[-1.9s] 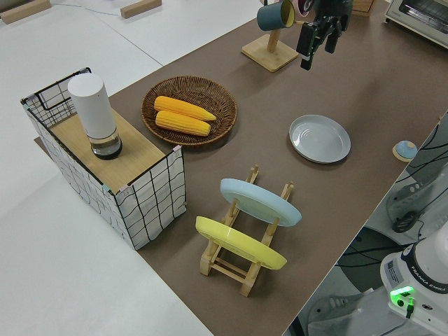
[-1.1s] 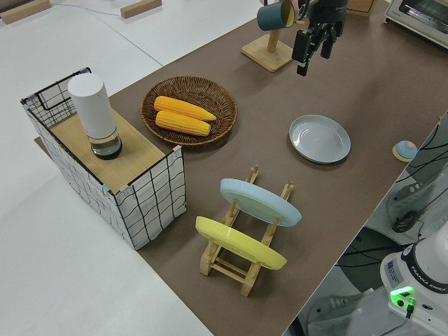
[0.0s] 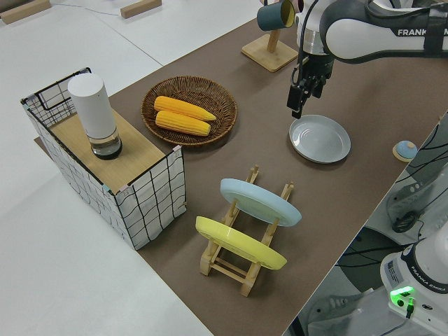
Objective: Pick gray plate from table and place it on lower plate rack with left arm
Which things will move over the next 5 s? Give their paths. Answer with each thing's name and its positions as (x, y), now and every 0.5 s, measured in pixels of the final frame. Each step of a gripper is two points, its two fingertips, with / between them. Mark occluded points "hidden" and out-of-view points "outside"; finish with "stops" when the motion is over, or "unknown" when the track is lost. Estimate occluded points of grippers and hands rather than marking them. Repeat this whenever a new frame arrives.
gray plate: (320, 139) (320, 139) (320, 139) (320, 139) (320, 139) (323, 136) (327, 125) (330, 111) (334, 97) (333, 86) (328, 87)
robot gripper: (296, 117)/(316, 97) (301, 134)/(321, 115) (305, 152)/(325, 134) (304, 155)/(321, 139) (303, 158)/(318, 145) (307, 155)/(314, 148) (311, 142)/(315, 137) (315, 126)/(318, 121) (319, 109)/(322, 104) (317, 97)/(320, 92) (313, 95)/(316, 89)

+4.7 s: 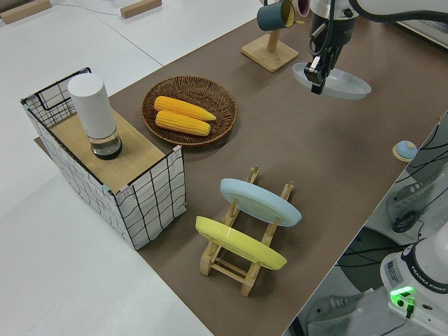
gray plate: (332, 81) (326, 92) (319, 103) (313, 116) (307, 134) (301, 150) (298, 159) (293, 164) (289, 169) (284, 170) (279, 171)
robot gripper: (316, 92)/(318, 87) (311, 96)/(314, 91) (306, 100)/(309, 95) (301, 106)/(305, 102) (299, 121)/(302, 116) (297, 134)/(300, 129) (296, 143)/(298, 139) (293, 149)/(295, 145) (289, 155)/(291, 150) (290, 133)/(295, 129) (294, 102)/(300, 98)

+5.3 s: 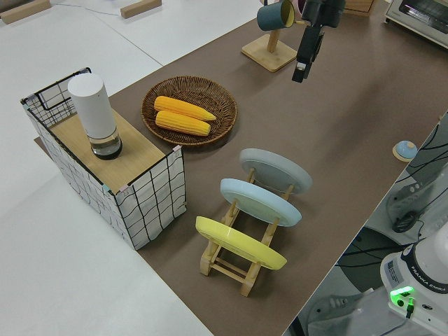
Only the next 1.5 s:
robot gripper: (297, 81)/(304, 77) (301, 51)/(317, 36) (301, 46)/(323, 32) (300, 43)/(329, 30)

